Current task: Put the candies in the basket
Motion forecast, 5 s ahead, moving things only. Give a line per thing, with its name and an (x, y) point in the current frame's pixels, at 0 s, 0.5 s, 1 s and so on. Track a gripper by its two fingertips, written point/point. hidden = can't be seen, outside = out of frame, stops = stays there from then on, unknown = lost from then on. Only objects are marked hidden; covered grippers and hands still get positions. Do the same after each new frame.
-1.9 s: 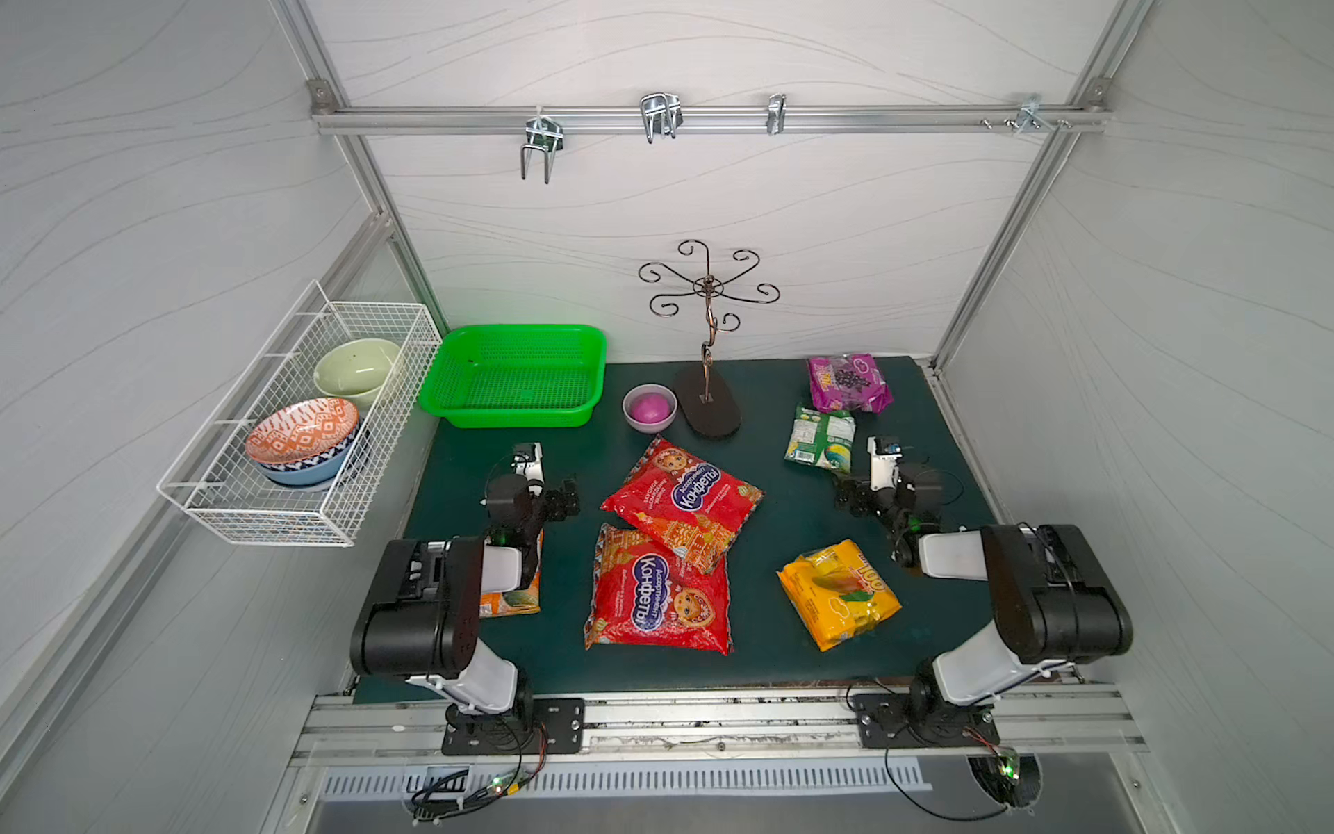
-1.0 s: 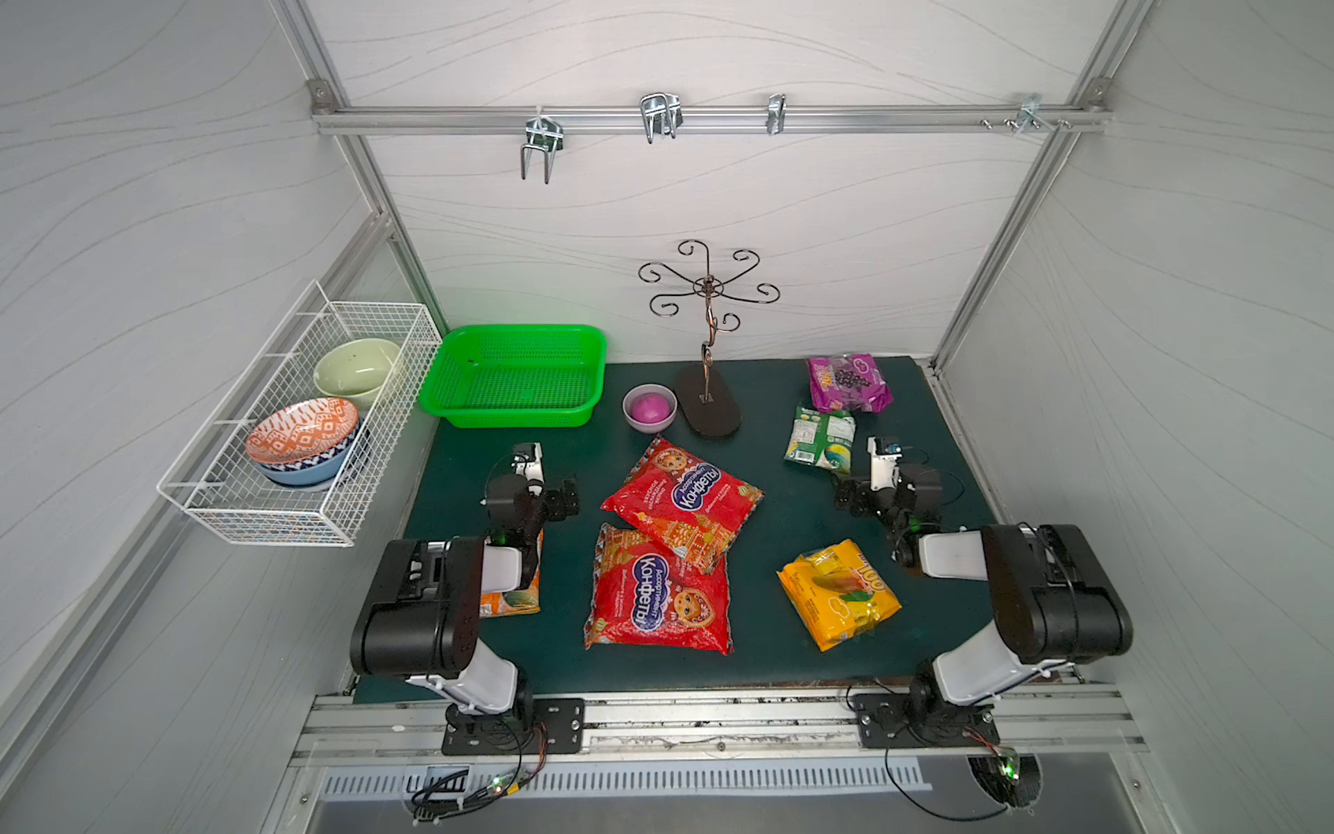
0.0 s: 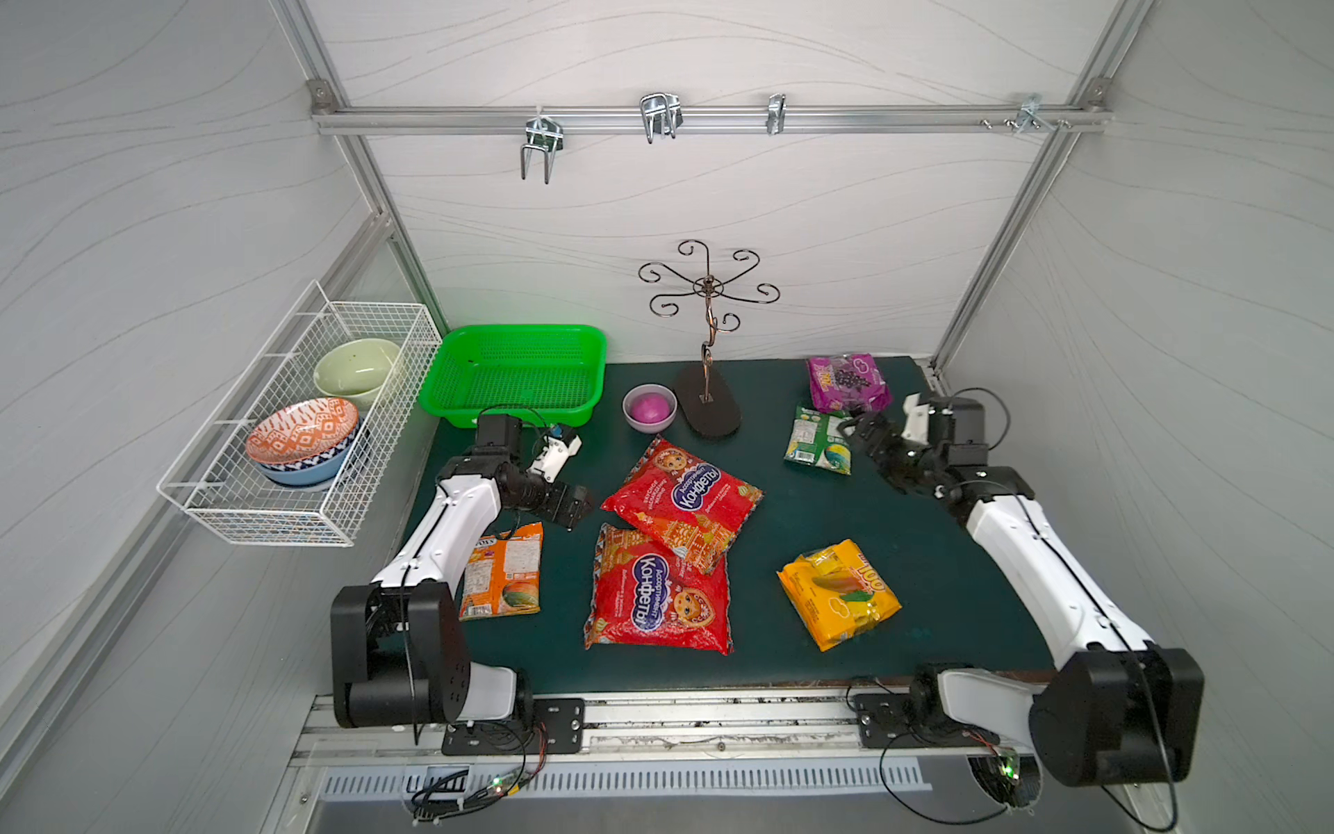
red candy bag: (682, 502) (682, 502) (682, 502) (694, 501) (769, 495) (835, 492) (855, 480) (867, 476) (851, 470) stops
green and white packet: (821, 438) (821, 438) (821, 438) (821, 438) (821, 438) (835, 441) (843, 445) stops
robot's left gripper: (553, 486)/(592, 505) (569, 516)/(603, 532) (575, 524)/(609, 540) (575, 521)/(608, 539) (570, 493)/(604, 513) (555, 419)/(597, 432) (547, 400)/(590, 412) (553, 397)/(592, 406) (572, 403)/(600, 411) (580, 409)/(591, 413) (578, 414)/(596, 422)
robot's right gripper: (845, 426)/(877, 455) (740, 507)/(760, 528) (731, 528)/(743, 542) (743, 523)/(743, 523) (823, 494)/(823, 494) (864, 455)/(864, 455) (891, 430)/(891, 430) (900, 411)/(900, 411) (895, 416)/(895, 416) stops

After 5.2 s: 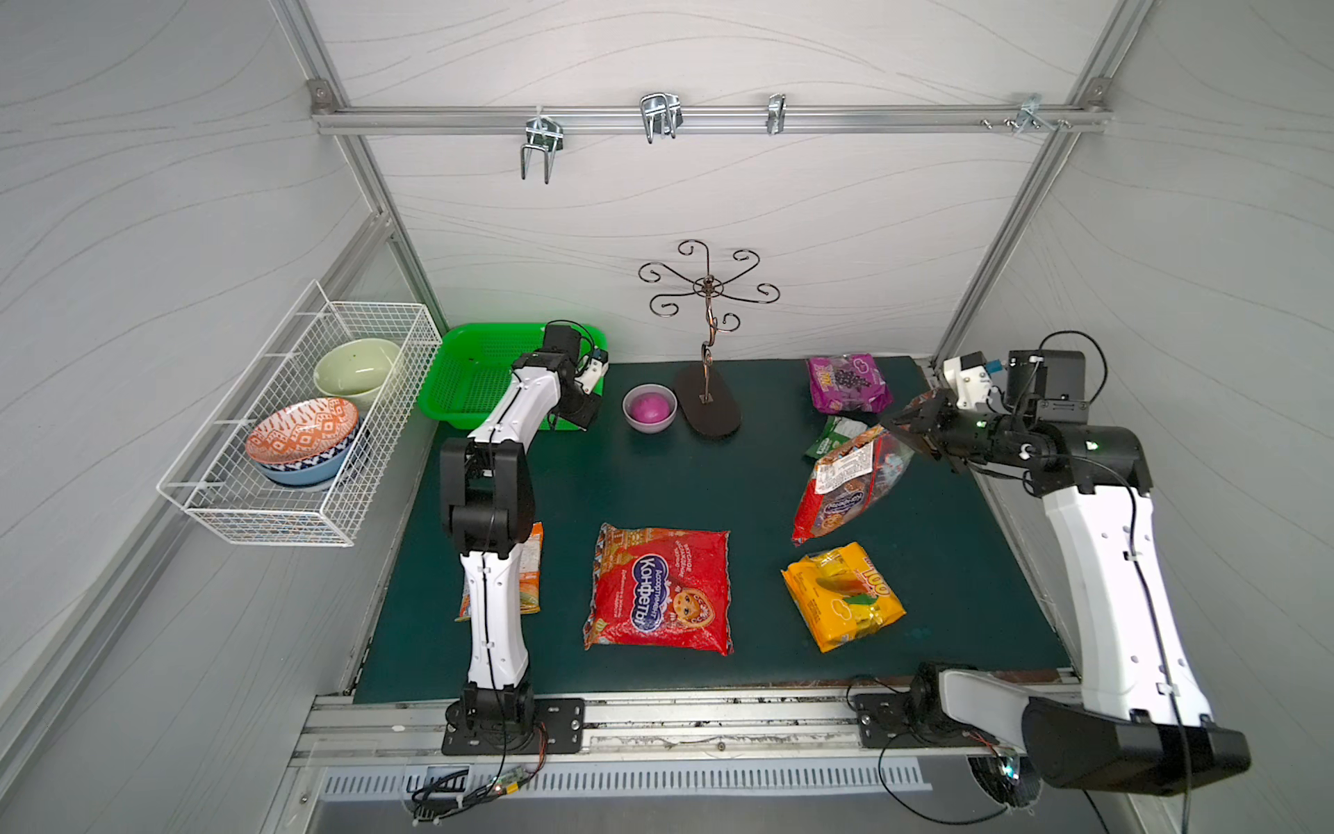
red candy bag: (850, 480) (848, 480) (843, 481) (836, 484) (805, 498) (769, 477) (786, 459) (798, 433) (804, 430) (812, 467) (814, 495)
green plastic basket: (515, 375) (505, 385) (502, 409) (507, 446) (534, 452) stops
robot's left gripper: (578, 410)/(596, 420) (582, 409)/(589, 414) (585, 431)/(591, 436) (609, 465)/(614, 469) (634, 485)/(644, 494) (652, 431)/(677, 466) (682, 417)/(710, 436) (727, 450)/(740, 426) (730, 442)/(744, 411) (721, 387)/(751, 405) (764, 453)/(779, 507)
robot's right gripper: (886, 420)/(886, 420) (885, 421)/(885, 421) (882, 424)/(882, 424) (869, 426)/(869, 426) (833, 436)/(833, 436) (789, 432)/(789, 432) (810, 411)/(810, 411) (831, 344)/(831, 344) (836, 357)/(836, 357) (846, 433)/(846, 433) (841, 464)/(841, 464)

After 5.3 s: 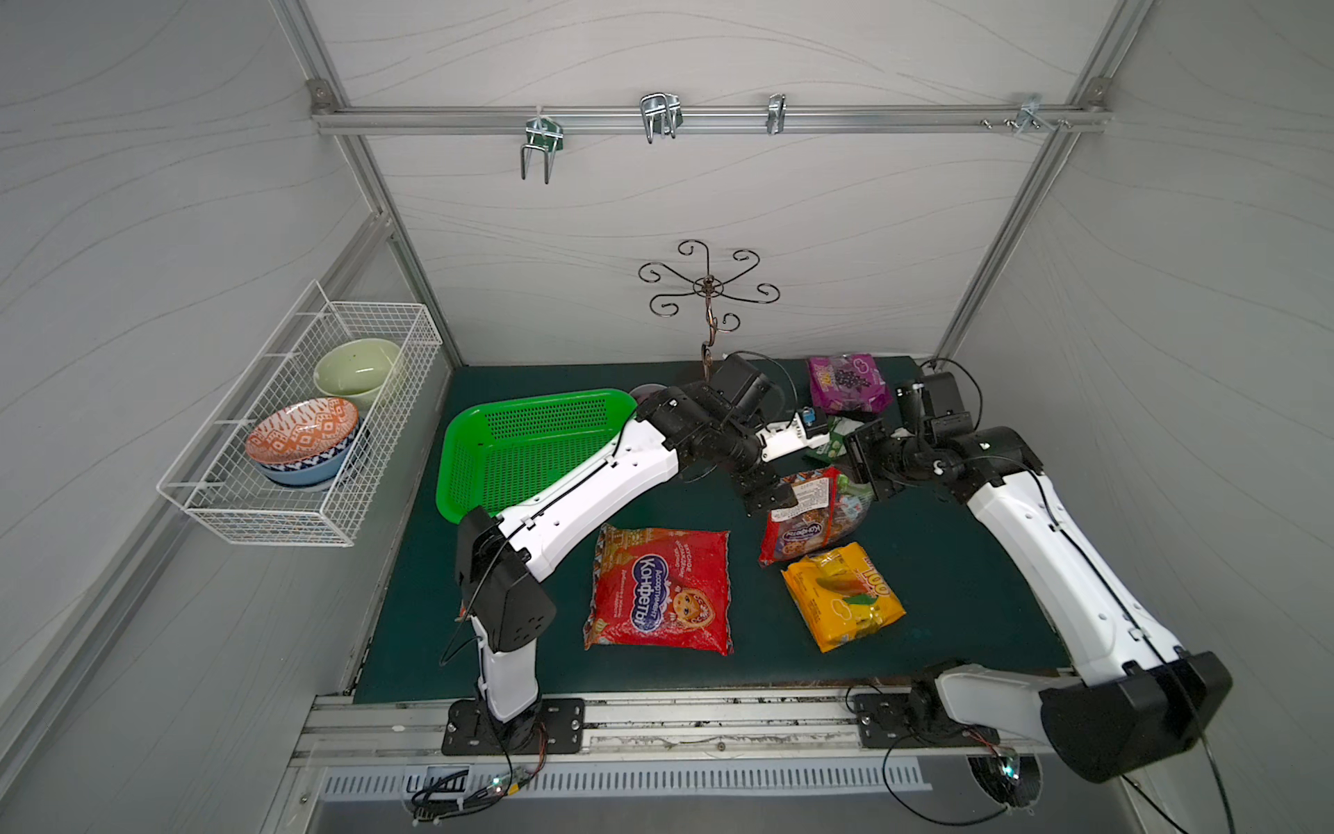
red candy bag: (815, 511) (817, 511) (817, 509) (784, 489) (654, 424) (554, 414) (498, 436) (488, 433) (489, 438) (506, 448) (554, 471)
robot's left gripper: (779, 449)/(794, 503) (801, 473)/(811, 503) (819, 479)/(819, 479) (791, 458)/(791, 458) (643, 378)/(643, 378) (525, 352)/(525, 352) (483, 390)/(483, 390) (466, 387)/(466, 387) (472, 399)/(472, 399) (506, 422)/(506, 422) (581, 450)/(609, 445)
robot's right gripper: (835, 460)/(835, 460) (840, 463)/(840, 463) (848, 463)/(849, 468) (863, 408)/(872, 463) (849, 375)/(871, 418) (793, 396)/(823, 429) (789, 400)/(819, 432) (780, 407)/(809, 440) (773, 426)/(802, 459) (772, 429)/(800, 463) (740, 442)/(776, 463)

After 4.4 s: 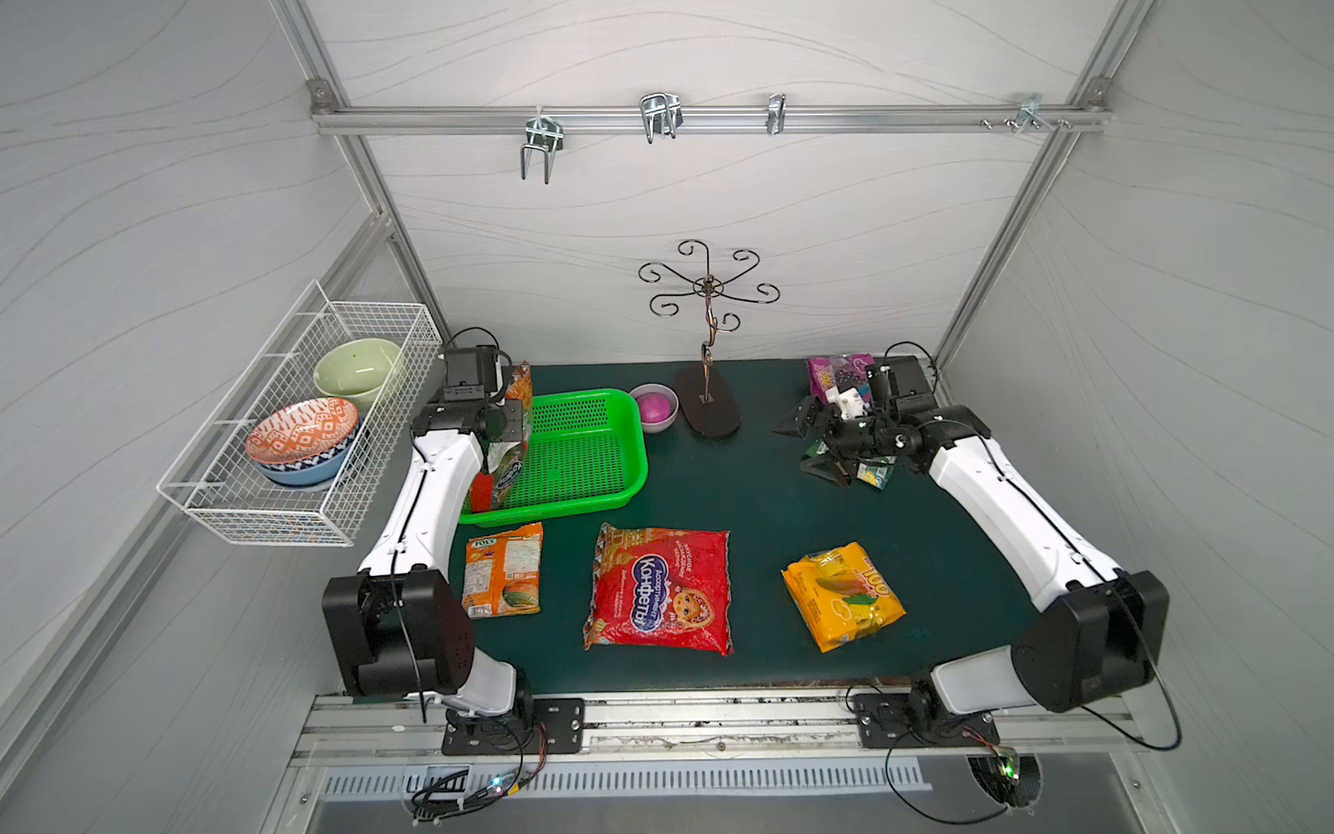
red candy bag: (494, 442) (552, 471) (561, 468) stops
red candy bag: (659, 590) (659, 590) (659, 590) (659, 590) (659, 590) (659, 590) (659, 590) (659, 590) (677, 559) (750, 530) (748, 525)
robot's left gripper: (496, 419)/(496, 419) (573, 446)/(591, 443) (569, 437)/(598, 432) (573, 473)/(583, 476) (586, 482)/(592, 485) (592, 467)/(603, 471) (560, 420)/(604, 436) (553, 428)/(599, 441) (582, 439)/(621, 449) (651, 431)/(666, 458) (669, 444)/(680, 472)
robot's right gripper: (772, 429)/(801, 463) (759, 435)/(791, 465) (690, 492)/(720, 491) (644, 504)/(660, 501) (667, 503)/(684, 500) (700, 529)/(722, 522) (731, 574)/(746, 576) (726, 589)/(728, 590) (727, 530)/(727, 530) (746, 479)/(746, 479) (762, 494)/(762, 494)

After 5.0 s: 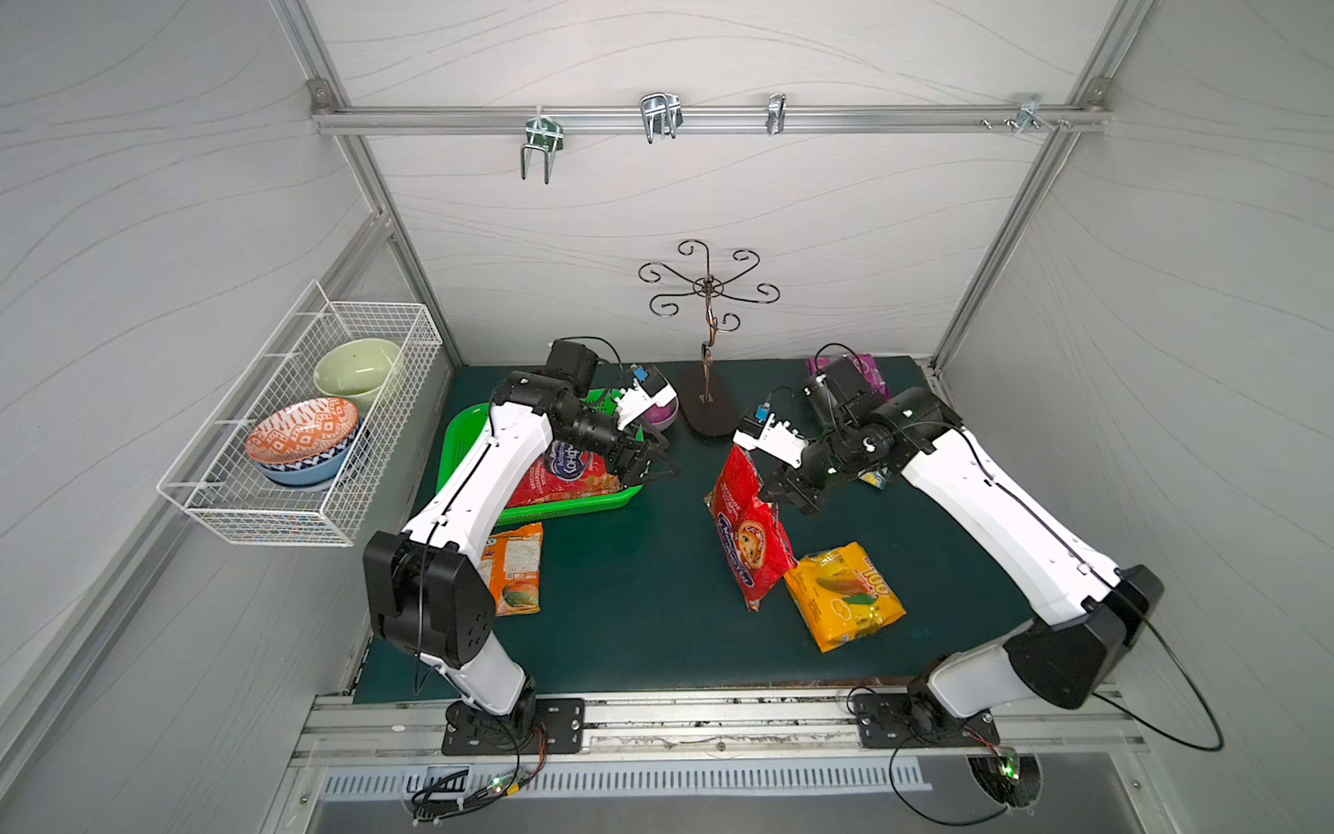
red candy bag: (748, 525) (748, 523) (715, 580) (714, 553) (711, 534) (711, 530) (712, 520) (712, 510) (708, 494) (686, 452) (663, 411)
robot's left gripper: (669, 444)/(680, 472) (664, 447)/(674, 480) (645, 460)/(649, 501) (671, 474)/(670, 516) (676, 477)/(679, 518) (683, 464)/(694, 505) (670, 469)/(682, 509) (679, 469)/(693, 509) (688, 481)/(689, 486) (687, 457)/(687, 457) (642, 380)/(642, 380)
robot's right gripper: (762, 494)/(762, 494) (755, 495)/(755, 495) (737, 511)/(737, 511) (736, 502)/(736, 502) (728, 482)/(728, 482) (721, 478)/(721, 478) (723, 472)/(723, 472) (720, 464)/(720, 464) (720, 467)/(720, 467) (743, 474)/(765, 428) (776, 442)/(817, 408)

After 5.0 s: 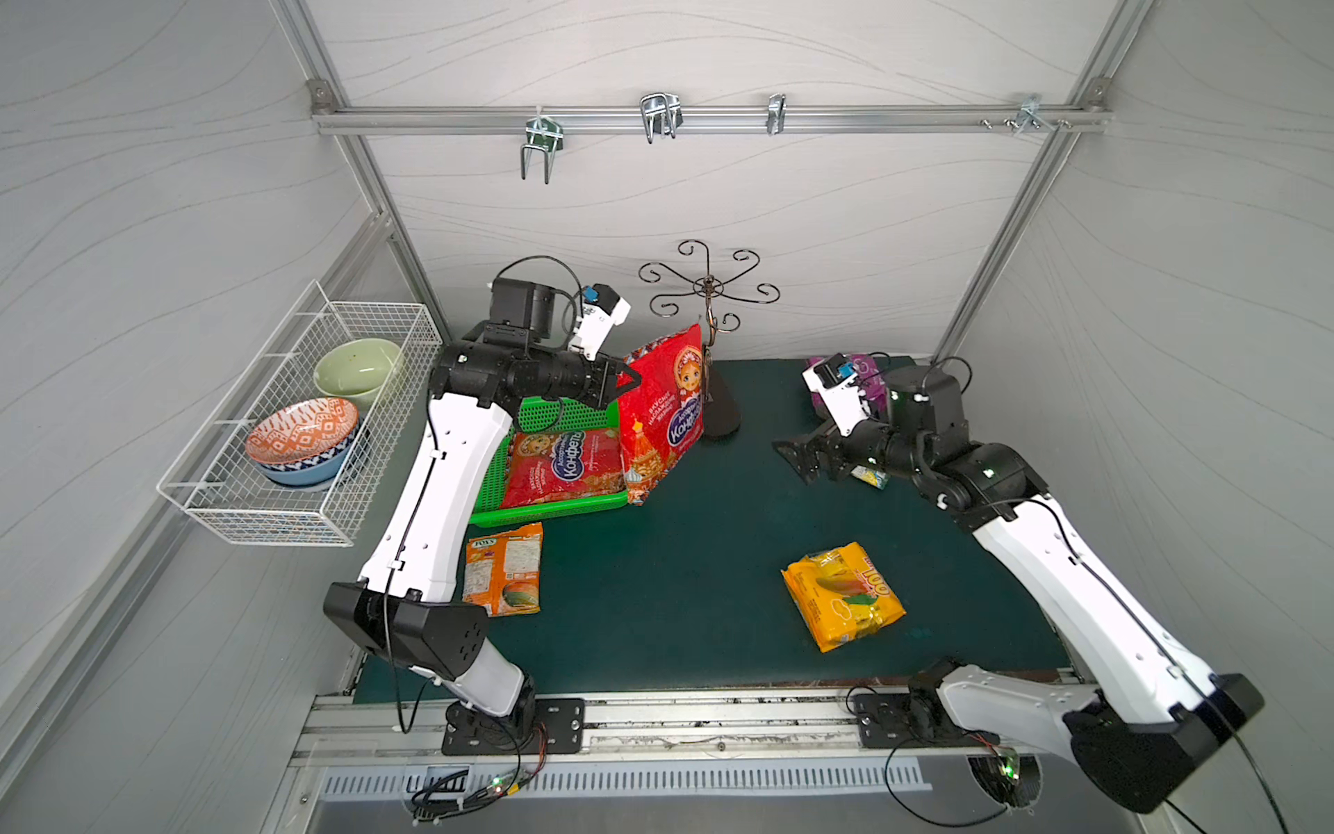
red candy bag: (663, 411) (620, 421) (590, 425) (602, 408) (580, 425) (562, 439) (560, 446) stops
robot's left gripper: (641, 380)/(641, 380) (580, 405)/(580, 405) (581, 393)/(581, 393) (601, 385)/(601, 385) (571, 413)/(571, 413) (516, 465)/(516, 465) (480, 483)/(516, 474) (536, 435)/(558, 434) (518, 456)/(531, 454) (518, 474)/(532, 471) (505, 475)/(521, 474)
robot's right gripper: (776, 442)/(817, 408) (764, 443)/(805, 414) (764, 442)/(804, 413) (765, 442)/(806, 414) (762, 445)/(802, 418) (761, 445)/(801, 418) (761, 447)/(801, 420) (755, 452)/(794, 428) (759, 451)/(799, 428) (726, 464)/(766, 450) (645, 473)/(669, 467)

